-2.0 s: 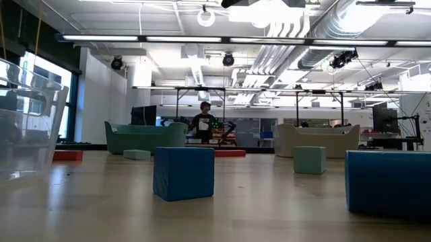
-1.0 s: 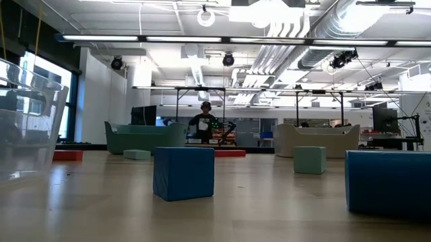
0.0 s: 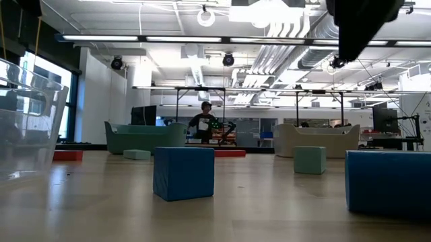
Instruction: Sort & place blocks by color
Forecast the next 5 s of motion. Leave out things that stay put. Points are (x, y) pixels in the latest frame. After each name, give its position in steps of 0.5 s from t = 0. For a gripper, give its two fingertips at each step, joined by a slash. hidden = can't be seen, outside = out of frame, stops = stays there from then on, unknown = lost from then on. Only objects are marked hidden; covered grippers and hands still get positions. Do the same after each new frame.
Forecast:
blue cylinder block: (399, 184) (398, 184) (397, 184) (396, 184) (323, 121) (251, 58) (221, 30) (210, 30) (210, 41) (206, 39) (201, 35)
robot's left gripper: (41, 8)/outside (41, 8)/outside (42, 8)/outside (42, 8)/outside (66, 22)/outside (105, 40)/(100, 24) (144, 38)/(143, 19) (181, 26)/(184, 6) (194, 27)/(198, 9) (191, 36)/(196, 22) (193, 35)/(197, 21)
robot's right gripper: (340, 27)/(344, 60) (393, 88)/(384, 111) outside/(419, 158) outside (397, 168)/(391, 171) (264, 70)/(271, 79) (232, 38)/(235, 43) (221, 38)/(222, 41) (219, 50)/(220, 51) (223, 46)/(224, 47) (211, 40)/(211, 42)

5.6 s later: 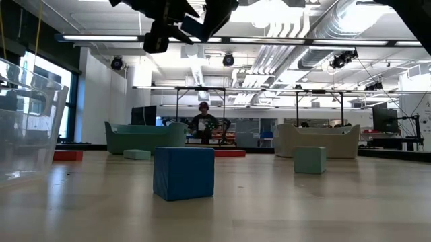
blue cylinder block: (195, 29) (190, 27) (190, 28) (191, 25) (190, 22) (189, 20) (189, 19) (188, 17) (185, 27) (181, 43) (177, 59)
robot's left gripper: (194, 37)/(199, 22) (198, 34)/(203, 21) (200, 30)/(201, 25) (195, 28)/(198, 14) (191, 27)/(195, 12) (190, 29)/(194, 14) (190, 26)/(194, 10) (193, 20)/(195, 12) (194, 16)/(195, 12) (196, 24)/(197, 20) (187, 59)/(188, 56)
robot's right gripper: (203, 38)/(204, 40) (202, 37)/(203, 39) (202, 38)/(203, 40) (204, 37)/(203, 38) (203, 31)/(201, 32) (199, 31)/(197, 33) (201, 29)/(199, 31) (197, 26)/(196, 29) (197, 24)/(196, 28) (211, 35)/(207, 36) (229, 50)/(226, 48)

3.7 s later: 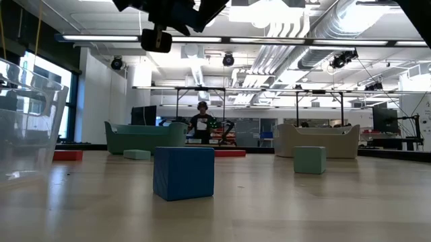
blue cylinder block: (188, 17) (184, 34) (179, 50) (175, 66) (156, 92) (147, 115) (145, 127) (144, 130) (144, 134) (144, 137) (143, 140)
robot's left gripper: (194, 18)/(195, 13) (195, 16)/(196, 12) (195, 36)/(196, 32) (179, 71)/(180, 69) (157, 93)/(159, 92) (150, 118)/(151, 117) (145, 131)/(149, 131) (145, 131)/(149, 130) (140, 129)/(144, 129) (137, 130)/(141, 129) (136, 129)/(142, 128)
robot's right gripper: (197, 26)/(196, 29) (196, 23)/(194, 28) (219, 41)/(215, 40) (234, 55)/(231, 53) (232, 60)/(231, 60) (227, 63)/(229, 64) (227, 64)/(230, 65) (234, 66)/(236, 67) stops

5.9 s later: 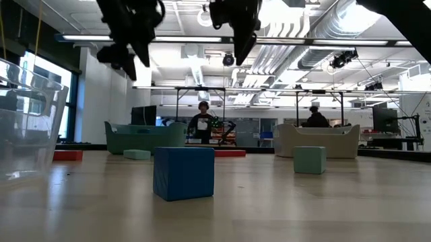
green rectangular block: (310, 160) (310, 160) (310, 160) (310, 160) (310, 160) (310, 160) (314, 160) (305, 153) (269, 128) (278, 110) (296, 113)
robot's left gripper: (139, 75)/(147, 69) (136, 48)/(141, 38) (134, 41)/(138, 29) stops
robot's right gripper: (237, 58)/(238, 65) (235, 31)/(236, 46) (248, 4)/(243, 24) (304, 48)/(277, 58) (318, 117)/(295, 117) (320, 139)/(293, 136) (335, 167)/(306, 162) (323, 165)/(309, 162) (277, 135)/(270, 131) (274, 109)/(272, 107) (295, 114)/(296, 114)

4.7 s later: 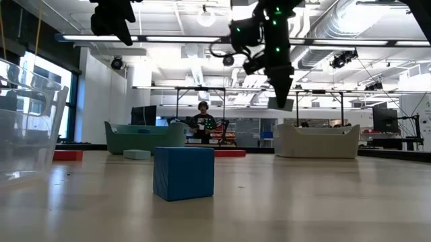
green rectangular block: (281, 104) (304, 118) hidden hidden hidden hidden hidden hidden hidden hidden hidden
robot's left gripper: (133, 38)/(136, 26) (133, 38)/(136, 26) (133, 38)/(136, 26) (133, 38)/(136, 26) (133, 38)/(136, 26) (133, 38)/(136, 26) (136, 39)/(135, 29) (142, 36)/(141, 26) (146, 35)/(145, 26) (110, 53)/(109, 44) (81, 80)/(80, 74)
robot's right gripper: (281, 108)/(281, 106) (304, 119)/(305, 120) (309, 137)/(311, 138) (307, 143)/(309, 143) (312, 139)/(316, 138) (291, 112)/(299, 112) (267, 78)/(277, 82) (258, 65)/(269, 71) (254, 54)/(267, 61) (255, 48)/(266, 56) (255, 48)/(266, 56)

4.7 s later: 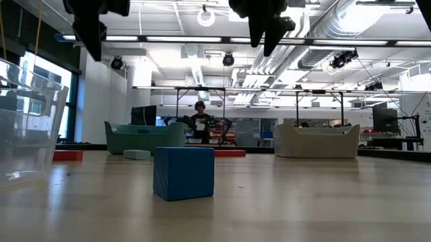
flat red block: (65, 155) (65, 155) (65, 155) (65, 155) (65, 155) (63, 155) (63, 152) (52, 102) hidden hidden hidden
robot's left gripper: (100, 56)/(99, 47) (70, 91)/(69, 86) (64, 118)/(63, 115) (65, 141)/(61, 141) (69, 154)/(65, 156) (71, 159)/(68, 161) (69, 155)/(68, 155) (67, 106)/(67, 106) (29, 52)/(29, 52) outside outside
robot's right gripper: (255, 48)/(266, 56) (255, 48)/(266, 57) (255, 50)/(265, 57) (254, 50)/(265, 57) (254, 50)/(264, 57) (254, 50)/(264, 57) (254, 50)/(264, 57) (246, 48)/(257, 56) (230, 43)/(246, 53) (224, 41)/(241, 52) (223, 41)/(240, 52)

